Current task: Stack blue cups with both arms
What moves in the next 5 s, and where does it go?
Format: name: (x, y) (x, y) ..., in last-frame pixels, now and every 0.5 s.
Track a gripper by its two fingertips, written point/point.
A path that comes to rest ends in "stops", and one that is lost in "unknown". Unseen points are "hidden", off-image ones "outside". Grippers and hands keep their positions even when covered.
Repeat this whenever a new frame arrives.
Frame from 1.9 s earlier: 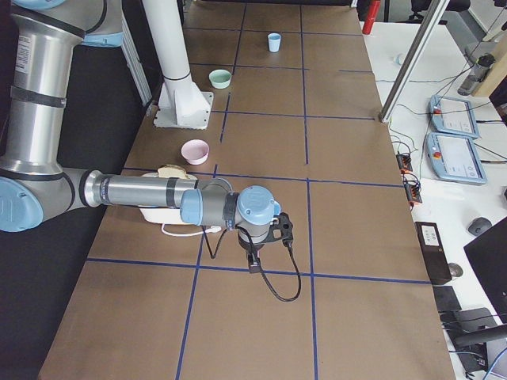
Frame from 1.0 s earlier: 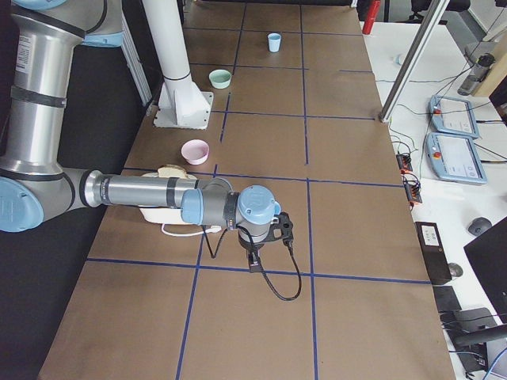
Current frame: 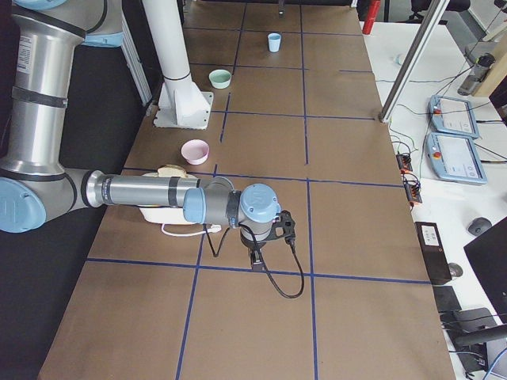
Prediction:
light blue cup: (274, 42) (274, 42) (274, 42) (273, 43) (277, 44) (282, 57) (285, 75) (282, 87) (280, 100) (278, 106) (278, 106)
robot's left gripper: (281, 12)/(280, 18) (276, 26)/(276, 32) (272, 33)/(271, 40) (272, 39)/(272, 42) (274, 41)/(274, 42) (284, 52)/(284, 52) (283, 76)/(283, 76) (277, 98)/(277, 99) (276, 102)/(276, 103) (277, 95)/(278, 102) (282, 61)/(281, 70)
robot's right gripper: (250, 237)/(255, 264) (250, 237)/(255, 264) (250, 237)/(254, 265) (250, 237)/(254, 265) (250, 237)/(254, 265) (250, 237)/(255, 264) (253, 236)/(259, 263) (253, 237)/(259, 264) (253, 236)/(259, 264) (257, 233)/(263, 260) (267, 225)/(275, 252)

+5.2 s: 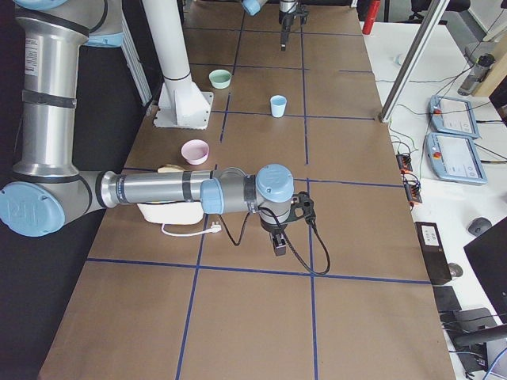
light blue cup: hidden (269, 212) (269, 212) (269, 212) (269, 212) (269, 212) (272, 206) (278, 194) (289, 153) (287, 116) (283, 91)
robot's left gripper: (285, 44)/(282, 52) (287, 5)/(283, 11) outside stops
robot's right gripper: (270, 223)/(277, 250) (289, 204)/(292, 230) (297, 183)/(299, 206) (282, 193)/(283, 215) (271, 204)/(272, 226) (268, 212)/(270, 230) (270, 217)/(270, 221) (278, 200)/(278, 201) (300, 150)/(300, 150) (292, 114)/(292, 115) (277, 93)/(276, 93)

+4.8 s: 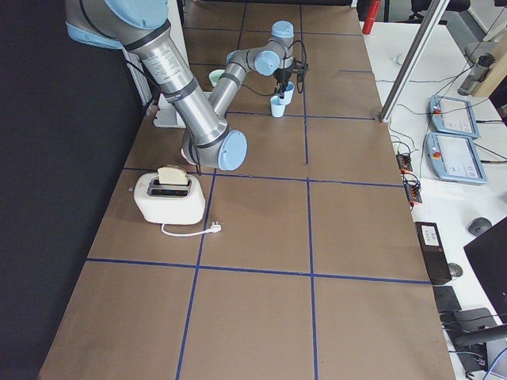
light blue cup: (286, 93) (278, 88) (278, 93) (278, 99) (278, 104) stops
robot's right gripper: (282, 98)/(281, 98) (274, 93)/(274, 93) (276, 93)/(274, 96) (281, 88)/(275, 100) (303, 109)/(302, 124) (310, 162)/(315, 182) (277, 223)/(284, 248) (252, 244)/(257, 271) stops

